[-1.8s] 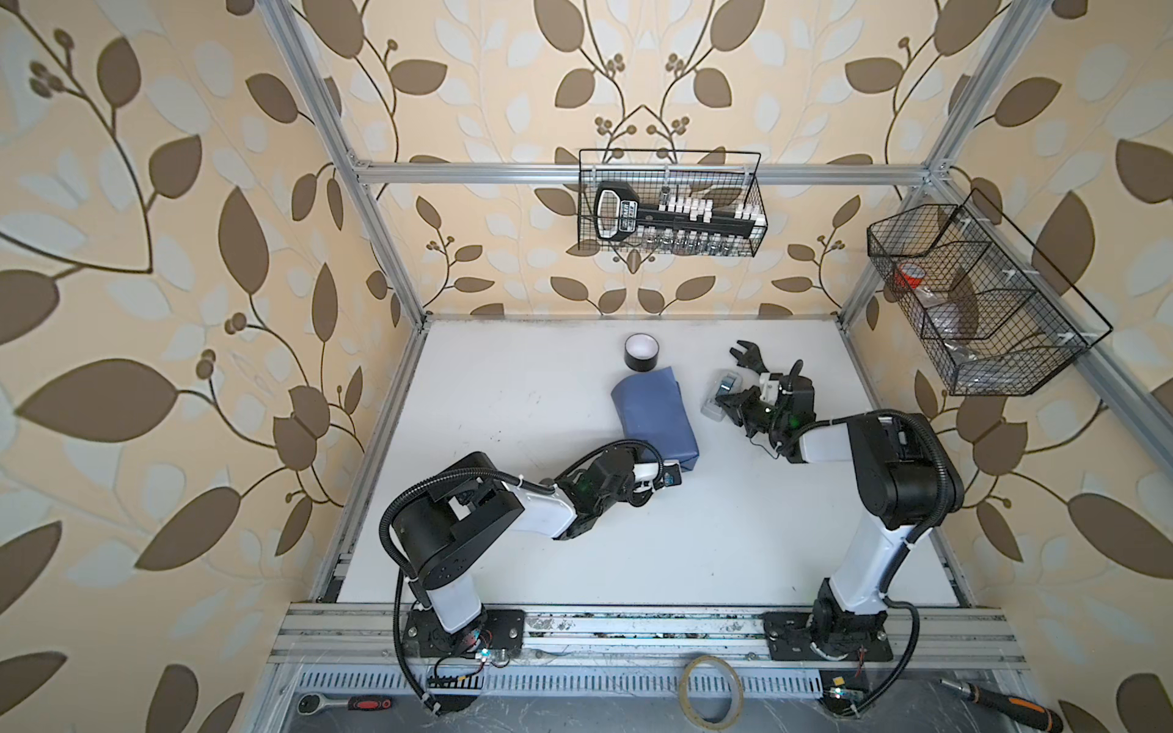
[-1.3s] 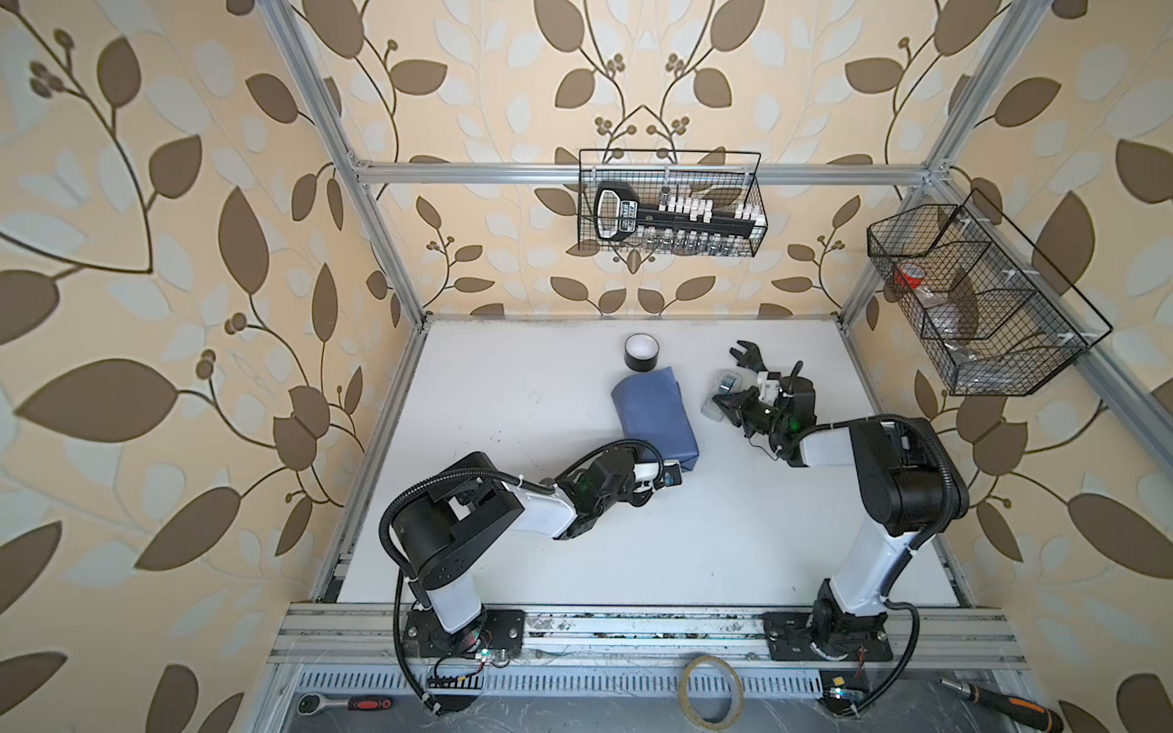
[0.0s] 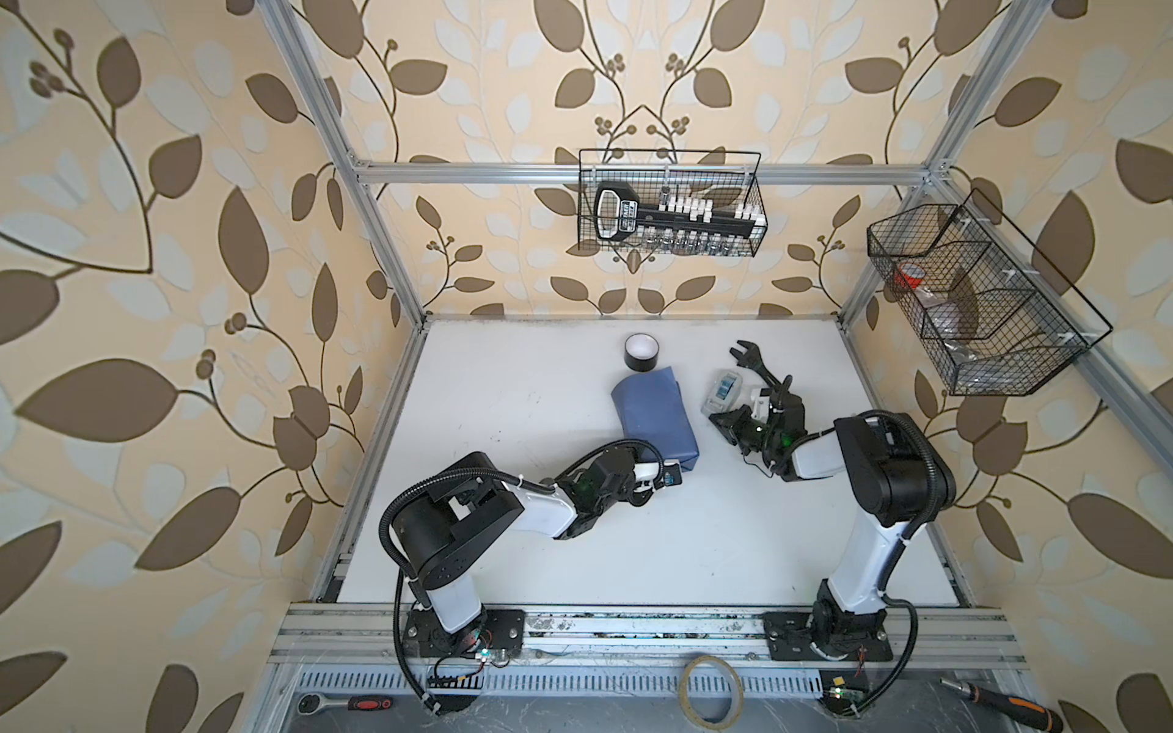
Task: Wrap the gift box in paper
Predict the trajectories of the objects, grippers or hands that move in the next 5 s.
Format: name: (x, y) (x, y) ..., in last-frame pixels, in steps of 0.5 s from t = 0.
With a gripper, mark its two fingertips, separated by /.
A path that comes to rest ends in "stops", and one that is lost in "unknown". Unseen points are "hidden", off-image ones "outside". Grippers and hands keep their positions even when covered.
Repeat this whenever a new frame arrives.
right gripper: (709, 416)/(711, 420) (715, 425)/(715, 429) (717, 442)/(717, 445) (684, 478)/(684, 482) (671, 482)/(671, 485) (665, 472)/(665, 476) stops

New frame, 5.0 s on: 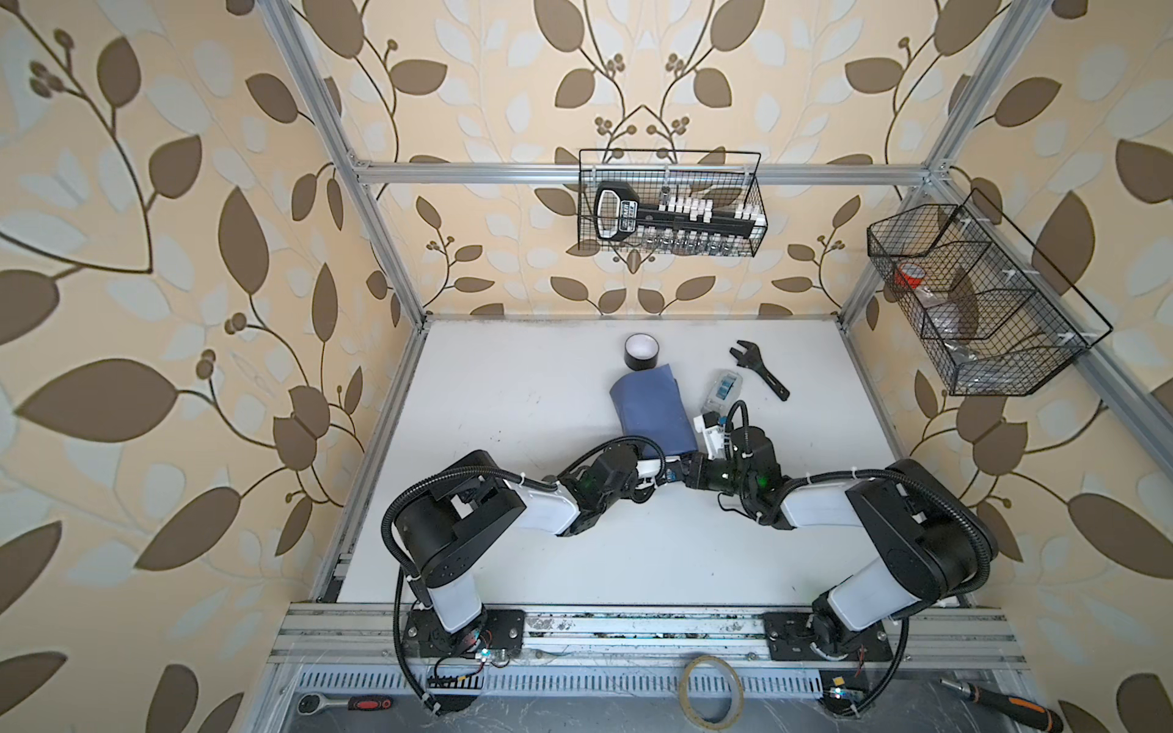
right gripper: (667, 465)/(667, 469) (669, 463)/(669, 469) (674, 461)/(674, 469) (680, 465)/(680, 474) (679, 471)/(679, 479) (671, 467)/(671, 474) (671, 464)/(671, 471) (671, 463)/(671, 470) (671, 461)/(671, 468) (675, 458)/(675, 465) (691, 455)/(691, 461)

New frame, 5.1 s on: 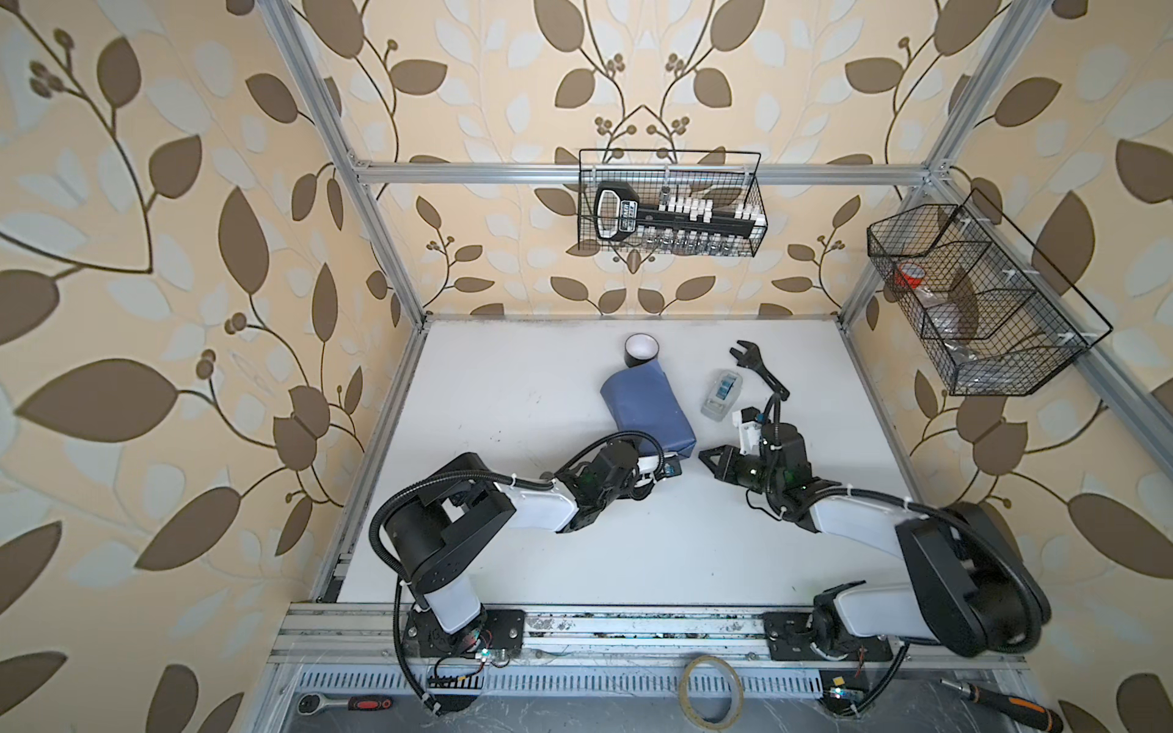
gift box in blue wrapping paper: (649, 414) (651, 420) (647, 432) (643, 442) (643, 439) (645, 424) stops
left gripper: (660, 460)/(665, 464) (634, 427)/(627, 453) (631, 438)/(627, 453) (631, 441)/(629, 446) (642, 412)/(640, 418) (643, 394)/(642, 399) (645, 390)/(643, 396) (646, 406)/(645, 413) (643, 415)/(641, 424) (640, 410)/(638, 417) (637, 403)/(635, 410)
right gripper: (698, 453)/(698, 458) (684, 407)/(695, 431) (677, 431)/(690, 454) (668, 446)/(683, 467) (656, 422)/(674, 443) (657, 404)/(676, 427) (663, 401)/(681, 428) (665, 420)/(681, 446) (665, 421)/(678, 447) (665, 407)/(677, 432) (668, 405)/(678, 429)

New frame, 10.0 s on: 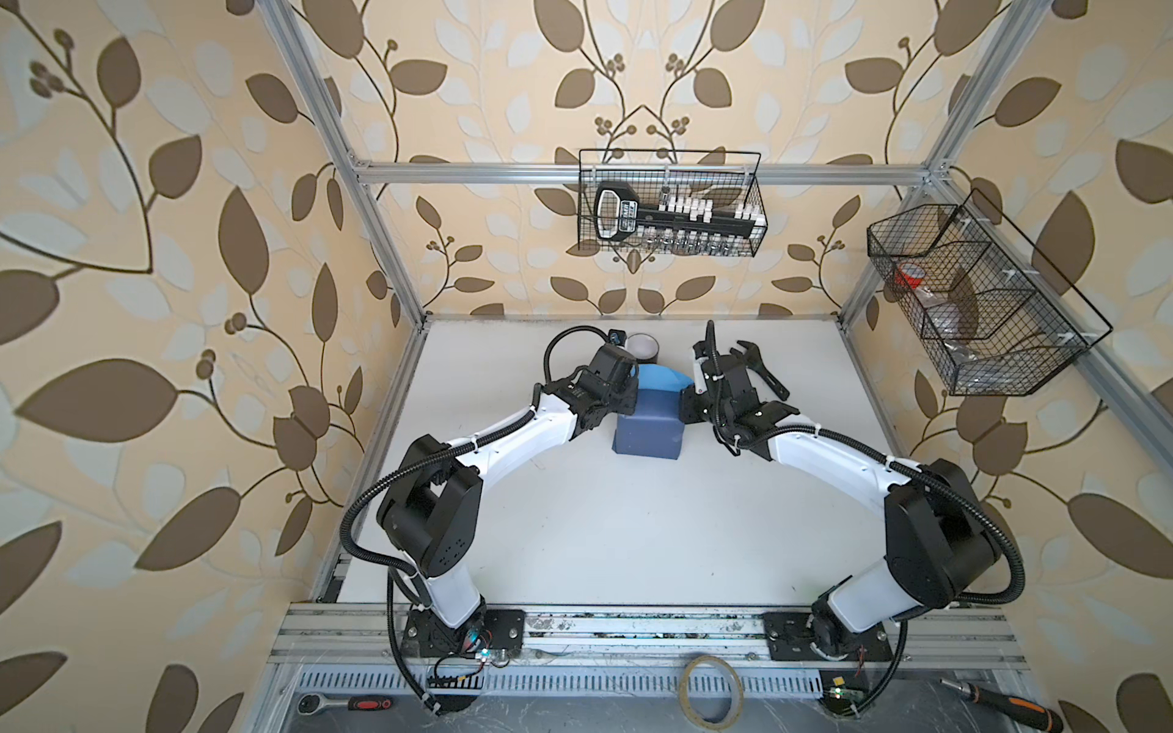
left gripper: (638, 394)/(636, 401) (638, 394)/(636, 401) (638, 394)/(636, 401) (638, 394)/(636, 401) (638, 394)/(636, 401) (638, 394)/(636, 401) (638, 394)/(637, 401) (640, 394)/(638, 402) (630, 392)/(628, 400) (610, 388)/(609, 395) (629, 392)/(627, 399)
right gripper: (682, 392)/(682, 416) (691, 383)/(700, 409) (696, 385)/(709, 409) (689, 391)/(701, 412) (678, 394)/(691, 412) stops

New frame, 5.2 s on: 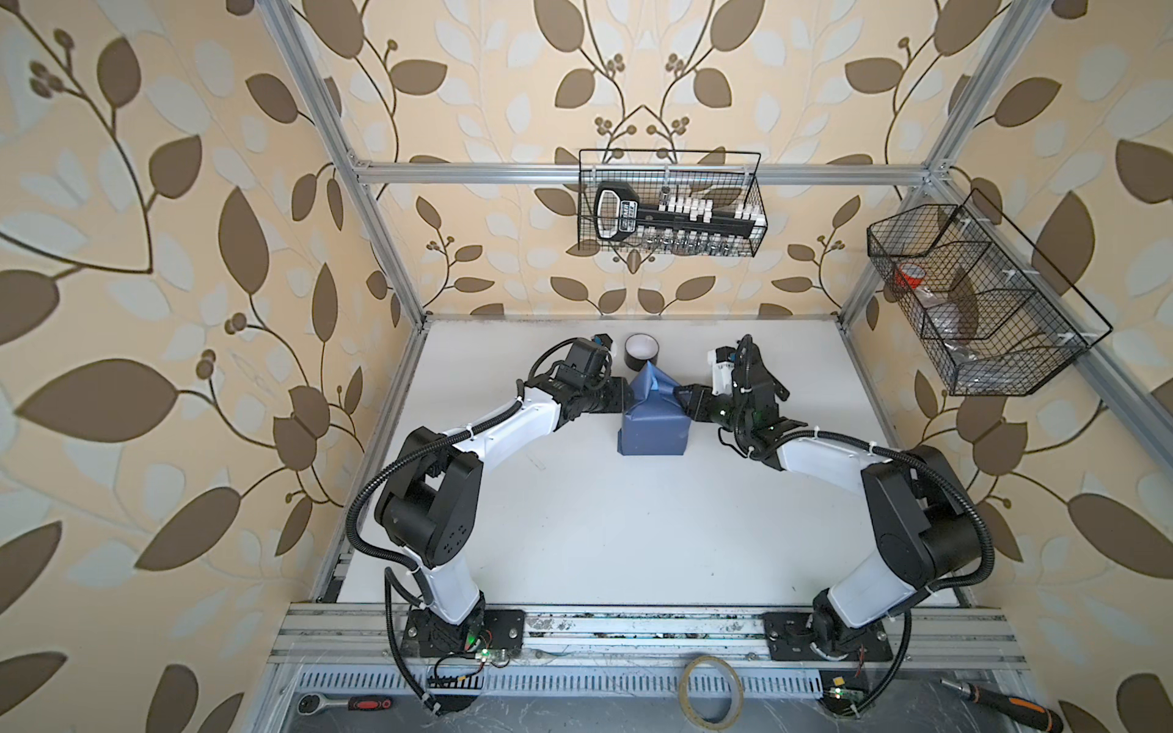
left gripper: (634, 392)/(632, 399) (638, 392)/(636, 399) (642, 394)/(640, 399) (647, 396)/(643, 399) (651, 390)/(647, 396) (654, 392)/(651, 398) (656, 398)/(651, 403) (658, 401)/(653, 407) (659, 397)/(653, 403) (663, 394)/(657, 401) (660, 405)/(653, 412)

